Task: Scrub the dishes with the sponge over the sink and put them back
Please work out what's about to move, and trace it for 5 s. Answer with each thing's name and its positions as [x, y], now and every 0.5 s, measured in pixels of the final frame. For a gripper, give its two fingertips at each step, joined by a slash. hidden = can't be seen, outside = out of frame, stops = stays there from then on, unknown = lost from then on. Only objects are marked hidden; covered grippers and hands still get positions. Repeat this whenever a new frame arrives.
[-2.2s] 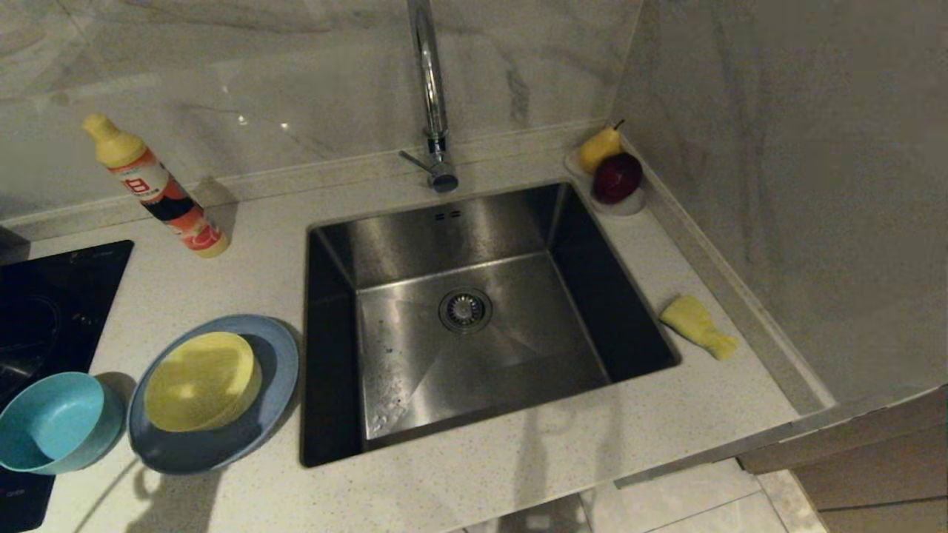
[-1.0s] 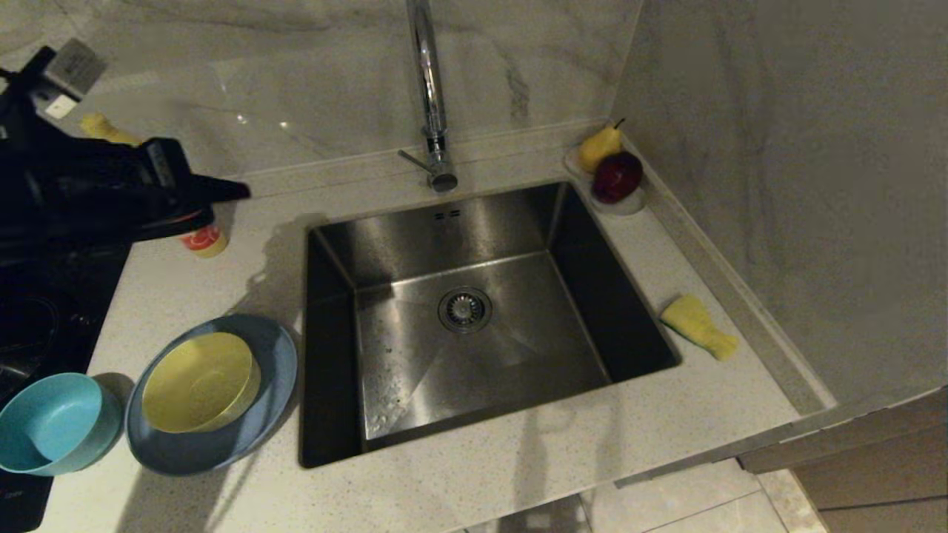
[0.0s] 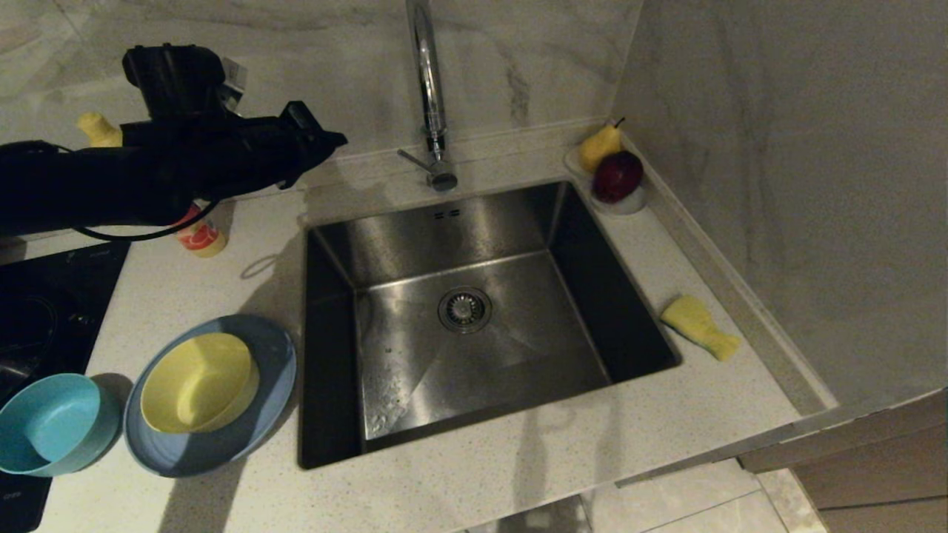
robot's left gripper: [340, 140]/[341, 139] [356, 145]/[356, 144] [368, 143]/[368, 142] [387, 147]/[387, 147] [392, 160]/[392, 159] [394, 155]/[394, 155] [395, 147]/[395, 147] [398, 154]/[399, 154] [398, 156]/[399, 156] [384, 139]/[385, 139] [384, 150]/[384, 150]

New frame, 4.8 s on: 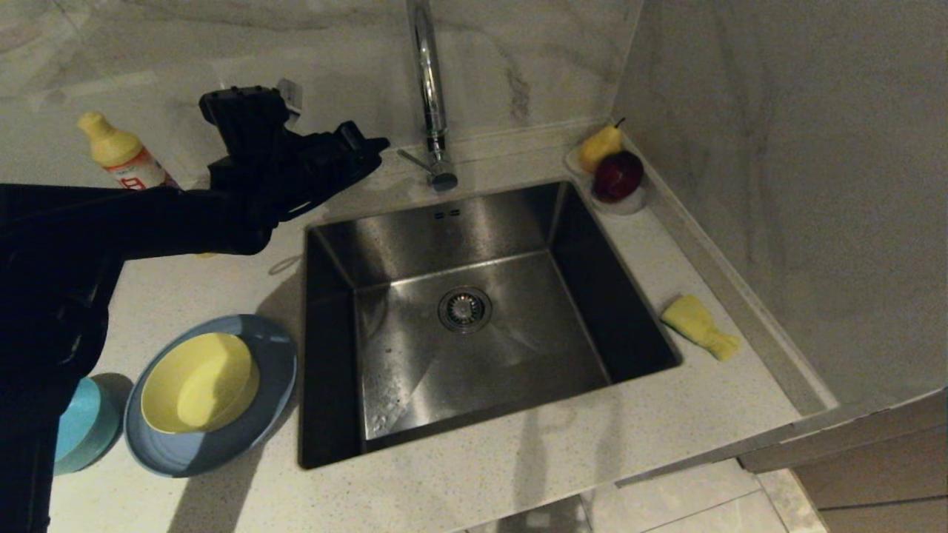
robot's left gripper: [382, 143]/[383, 142] [387, 157]/[387, 157] [386, 153]/[386, 152] [384, 145]/[384, 145] [389, 146]/[389, 145] [396, 154]/[396, 154] [394, 156]/[394, 156] [394, 171]/[394, 171] [381, 137]/[381, 137] [387, 147]/[387, 147] [390, 149]/[391, 148]

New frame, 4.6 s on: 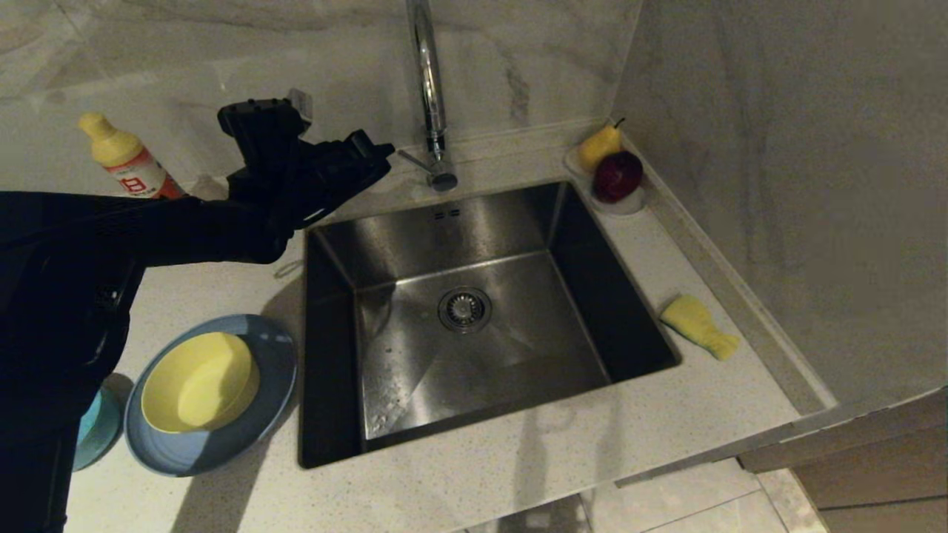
robot's left gripper: [388, 148]/[388, 147] [391, 150]/[392, 149] [402, 156]/[402, 156] [410, 167]/[411, 166] [370, 140]/[371, 140] [282, 89]/[283, 88] [73, 153]/[74, 152] outside outside outside outside

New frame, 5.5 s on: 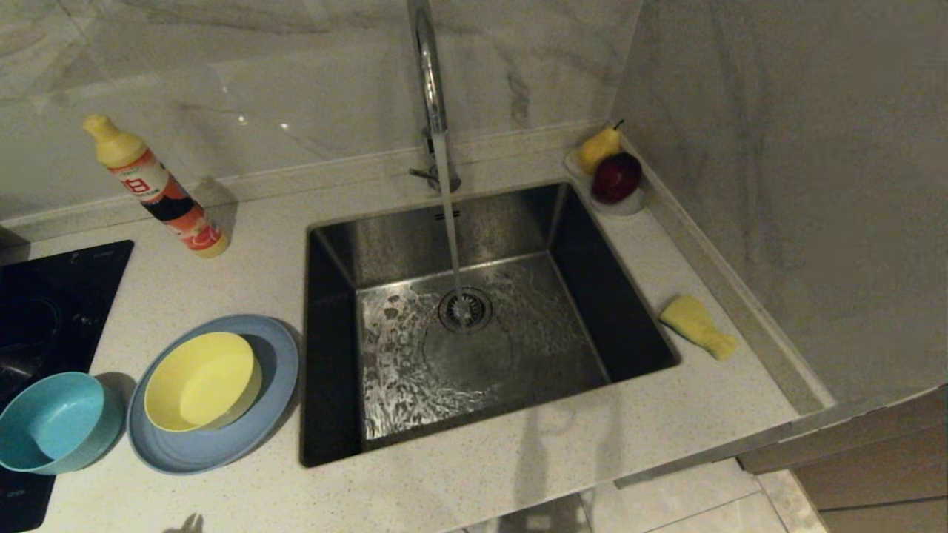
robot's right gripper: outside outside outside outside outside outside [942, 407]/[943, 406] [858, 387]/[859, 386] [786, 390]/[816, 378] [739, 381]/[793, 360] [707, 364]/[763, 338]

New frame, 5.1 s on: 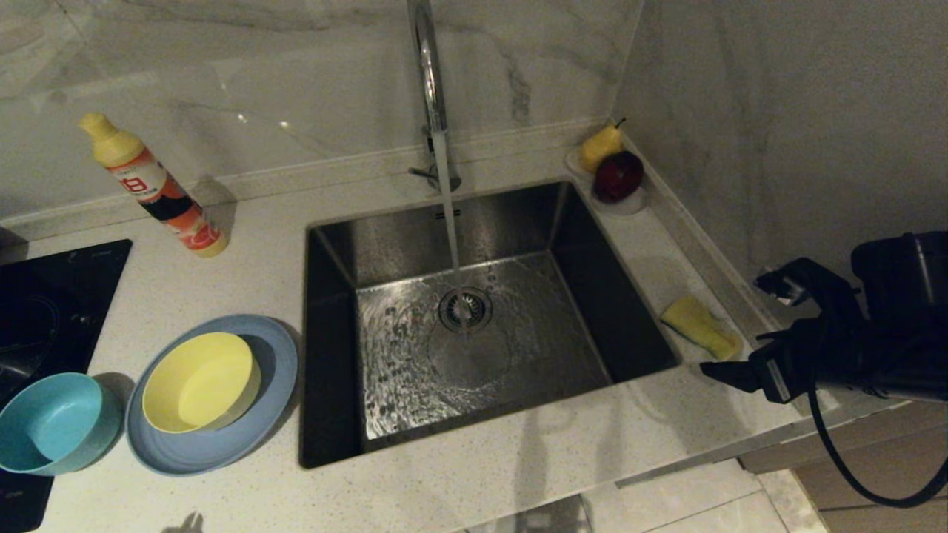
robot's right gripper: [704, 367]/[760, 340] [693, 369]/[745, 337] [683, 370]/[732, 334] [679, 361]/[726, 324] [690, 366]/[733, 324] [695, 375]/[736, 330] [697, 380]/[737, 333] [700, 389]/[739, 341] [707, 384]/[732, 353] [722, 366]/[722, 365] [727, 364]/[728, 364]

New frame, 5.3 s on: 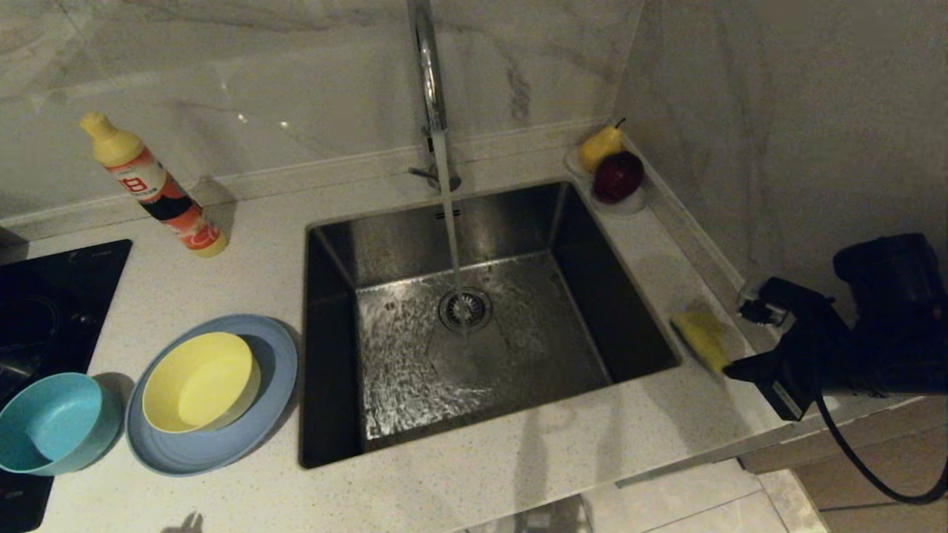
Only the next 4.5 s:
yellow and green sponge: [701, 343] [702, 346] [702, 346] [702, 346] [700, 344] [694, 335] [688, 316] [658, 298] [661, 318] [665, 367]
robot's right gripper: [728, 371]/[729, 370] [720, 390]/[741, 363] [706, 392]/[740, 351] [695, 389]/[733, 345] [696, 380]/[724, 348] [707, 365]/[708, 363] [703, 332]/[704, 331] [663, 315]/[664, 315] [662, 355]/[664, 355] [668, 403]/[669, 402]

